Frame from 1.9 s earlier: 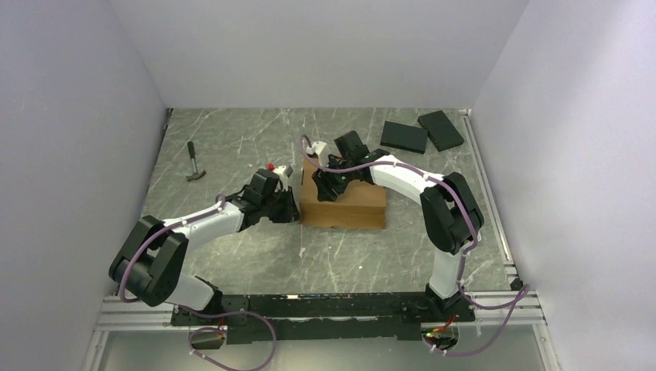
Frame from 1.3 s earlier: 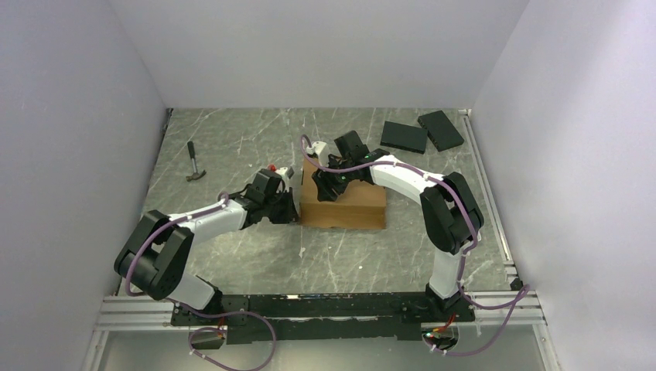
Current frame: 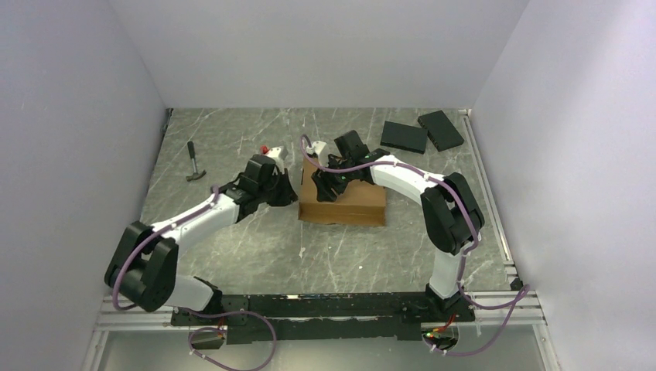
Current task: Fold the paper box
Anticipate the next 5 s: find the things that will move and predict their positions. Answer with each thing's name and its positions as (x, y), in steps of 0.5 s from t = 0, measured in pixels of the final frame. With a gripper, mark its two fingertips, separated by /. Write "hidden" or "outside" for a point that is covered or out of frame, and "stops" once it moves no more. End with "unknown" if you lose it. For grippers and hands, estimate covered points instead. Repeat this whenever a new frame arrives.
robot's left gripper: (296, 197)/(296, 197) (279, 192)/(290, 190) (291, 154)/(305, 151) (300, 146)/(313, 145) (312, 154)/(317, 153) (310, 158)/(312, 157) (305, 163)/(308, 163) (304, 169)/(309, 168) (304, 176)/(308, 175) (303, 179)/(308, 177) (296, 166)/(303, 164)
robot's right gripper: (318, 200)/(324, 189) (319, 199)/(325, 185) (331, 239)/(331, 239) (320, 236)/(320, 236) (319, 231)/(319, 230) (319, 223)/(319, 222) (323, 219)/(323, 218) (318, 233)/(317, 229) (318, 238)/(318, 237) (324, 245)/(322, 243) (380, 229)/(380, 227)

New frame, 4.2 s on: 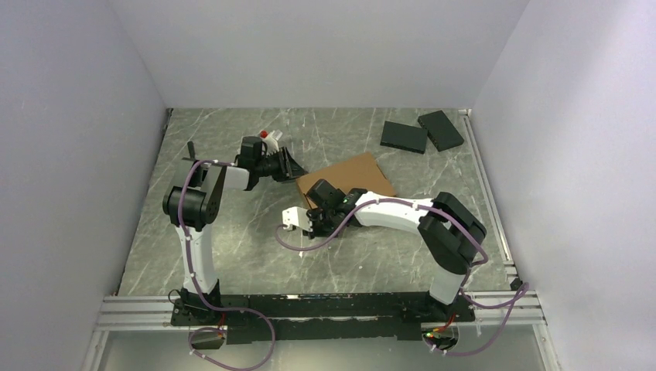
brown cardboard box: (346, 193) (347, 193) (347, 193) (347, 192) (347, 192) (347, 195) (347, 195) (350, 195) (353, 195) (357, 195) (362, 196)
robot's left gripper: (304, 176)/(308, 174) (302, 180)/(307, 178) (294, 153)/(303, 151) (320, 166)/(328, 165) (321, 173)/(328, 173) (310, 178)/(319, 176) (301, 163)/(310, 162) (317, 178)/(324, 177) (317, 181)/(325, 179) (315, 182)/(323, 179) (324, 183)/(332, 181)
robot's right gripper: (319, 235)/(319, 233) (340, 241)/(339, 239) (392, 230)/(392, 228) (397, 208)/(398, 207) (387, 191)/(388, 190) (400, 178)/(404, 174) (405, 185)/(406, 185) (389, 179)/(389, 179) (399, 173)/(400, 173) (393, 160)/(394, 160) (387, 159)/(388, 159)

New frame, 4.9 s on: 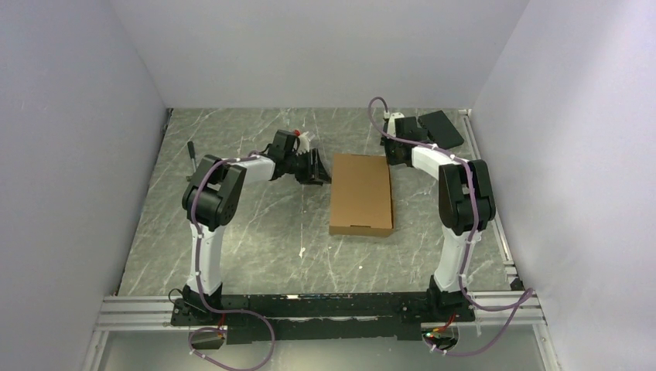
robot's left gripper: (324, 183)/(332, 181) (307, 176)/(317, 174) (299, 186)/(308, 183) (328, 206)/(335, 206) (308, 206)/(318, 205) (287, 201)/(306, 197) (322, 206)/(336, 201) stops
robot's right gripper: (387, 160)/(388, 159) (391, 164)/(415, 155) (398, 188)/(400, 188) (382, 189)/(384, 188) (398, 186)/(402, 185) (400, 191)/(403, 191) (380, 204)/(381, 204) (382, 201)/(383, 200) (395, 199)/(395, 199) (383, 201)/(384, 200) (398, 189)/(403, 188)

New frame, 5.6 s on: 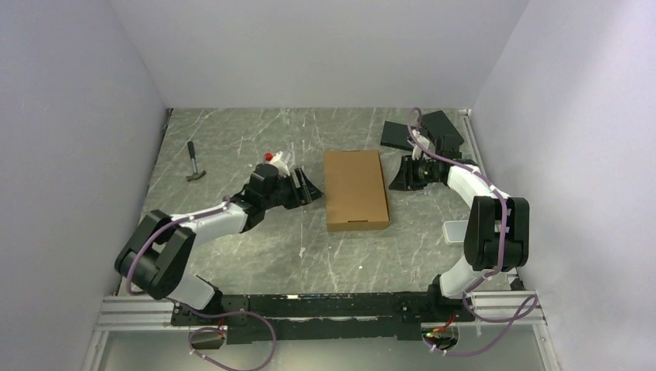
brown cardboard box: (356, 192) (356, 192) (356, 192) (347, 192) (339, 193) (335, 195) (335, 195) (335, 195) (337, 192) (341, 184) (343, 177)
robot's left gripper: (309, 198)/(323, 194) (280, 200)/(297, 192) (293, 205)/(306, 198) (304, 206)/(316, 199) (301, 198)/(317, 193) (299, 198)/(315, 192) (298, 200)/(313, 195) (299, 200)/(314, 195) (308, 197)/(314, 194) (317, 189)/(322, 186) (314, 188)/(319, 185)
robot's right gripper: (390, 187)/(395, 186) (389, 185)/(395, 185) (379, 189)/(390, 190) (369, 192)/(376, 191) (362, 190)/(366, 189) (359, 192)/(365, 191) (366, 186)/(371, 187) (367, 187)/(367, 187) (362, 187)/(363, 187) (370, 166)/(370, 166) (362, 159)/(362, 159)

